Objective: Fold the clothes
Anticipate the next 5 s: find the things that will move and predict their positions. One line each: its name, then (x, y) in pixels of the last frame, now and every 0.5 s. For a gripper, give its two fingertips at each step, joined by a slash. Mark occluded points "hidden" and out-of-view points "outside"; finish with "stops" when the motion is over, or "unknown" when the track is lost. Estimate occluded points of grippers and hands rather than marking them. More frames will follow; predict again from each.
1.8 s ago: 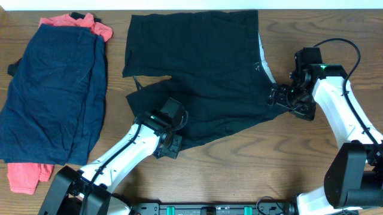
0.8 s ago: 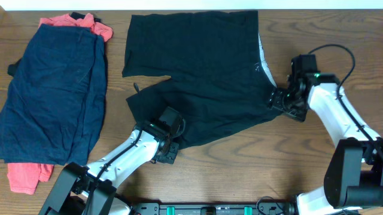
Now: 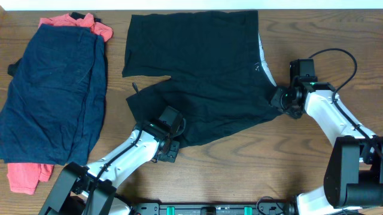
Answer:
black shorts: (201, 78) (201, 78) (206, 77) (210, 77) (219, 88) (227, 100) (232, 99) (236, 98) (237, 95) stops
robot's left gripper: (165, 154)/(165, 154) (165, 154)/(166, 154) (165, 153)/(166, 154) (159, 148)/(160, 148) (151, 137)/(151, 137) (158, 109)/(158, 109) (186, 70)/(187, 70) (184, 63)/(184, 63) (179, 56)/(187, 57) (165, 61)/(192, 63) (154, 74)/(182, 79)
robot's right gripper: (271, 102)/(286, 110) (274, 99)/(289, 107) (279, 108)/(279, 108) (291, 111)/(291, 111) (309, 122)/(309, 122) (314, 113)/(314, 113) (311, 97)/(311, 97) (309, 95)/(309, 95) (309, 88)/(310, 88) (300, 82)/(321, 96) (291, 93)/(291, 93)

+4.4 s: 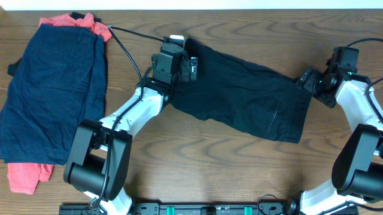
black shorts: (236, 93) (236, 93) (236, 92) (231, 82) (229, 75) stops
robot's left gripper: (166, 57)/(192, 59) (156, 71)/(185, 75) (145, 79)/(173, 82) (144, 82)/(173, 87) (144, 83)/(172, 88) (144, 81)/(173, 87) (152, 63)/(180, 66) (152, 55)/(178, 52) (161, 71)/(180, 77) (170, 68)/(171, 68) (175, 67)/(175, 67)
robot's right gripper: (300, 82)/(322, 96) (299, 85)/(299, 85) (281, 119)/(282, 120) (278, 94)/(280, 94) (278, 83)/(280, 84) (278, 68)/(296, 70) (278, 70)/(304, 73) (278, 72)/(305, 75) (278, 71)/(305, 74) (278, 65)/(303, 70) (280, 69)/(305, 75)

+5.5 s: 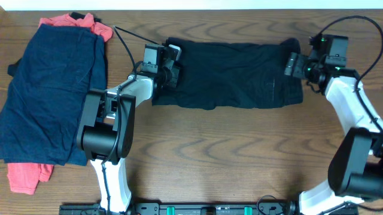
black shorts: (229, 75) (229, 75) (229, 75) (229, 75) (236, 82) (251, 87) (230, 86) (219, 86) (217, 86) (217, 88) (215, 90)
robot's left gripper: (176, 70)/(176, 70) (176, 70)/(176, 70) (176, 70)/(176, 70) (176, 70)/(176, 70) (181, 72)/(181, 72) (210, 84)/(210, 84) (207, 90)/(207, 90) (201, 94)/(202, 94) (184, 88)/(185, 87) (138, 71)/(139, 70) (138, 73)/(138, 73)
robot's right gripper: (289, 62)/(312, 69) (288, 71)/(306, 79) (285, 70)/(297, 76) (289, 76)/(289, 76) (304, 88)/(304, 88) (298, 66)/(298, 66) (243, 55)/(243, 55) (216, 61)/(216, 61) (218, 60)/(218, 60) (203, 76)/(207, 76) (179, 94)/(199, 89)

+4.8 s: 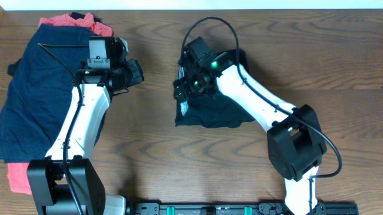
black shorts: (215, 90) (215, 90) (215, 90) (215, 90) (215, 90) (222, 84) (262, 67) (303, 51) (322, 44) stops
robot's left gripper: (138, 72)/(139, 72) (137, 73)/(139, 73) (136, 77)/(138, 76) (135, 79)/(138, 78) (132, 80)/(137, 78) (132, 80)/(137, 78) (132, 79)/(137, 78) (132, 77)/(137, 76) stops
robot's right gripper: (176, 96)/(196, 91) (191, 88)/(211, 83) (185, 113)/(204, 106) (194, 103)/(216, 98) (209, 97)/(232, 94) (203, 93)/(225, 88) (244, 63)/(266, 65) (300, 52)/(322, 58) (323, 42)/(345, 49) (330, 43)/(356, 51) (309, 47)/(334, 54)

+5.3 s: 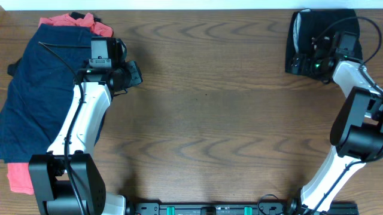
robot's left gripper: (132, 75)/(137, 74) (132, 75)/(137, 74) (131, 76)/(138, 73) (122, 79)/(147, 70) stops
robot's right gripper: (290, 64)/(313, 68) (297, 63)/(322, 65) (305, 62)/(329, 63) (325, 35)/(359, 37) (356, 21)/outside (346, 36)/outside (311, 75)/(353, 75) (290, 107)/(327, 106) (284, 118)/(319, 117) stops

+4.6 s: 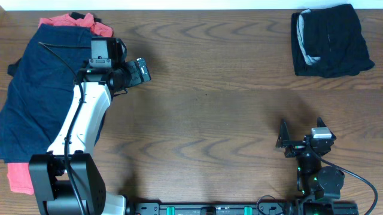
robot's left gripper: (122, 79)/(147, 70) (120, 79)/(146, 70) (104, 69)/(136, 67) (102, 101)/(135, 102) (104, 114)/(135, 116) (101, 114)/(134, 116) (101, 115)/(134, 117) (107, 120)/(138, 122) stops

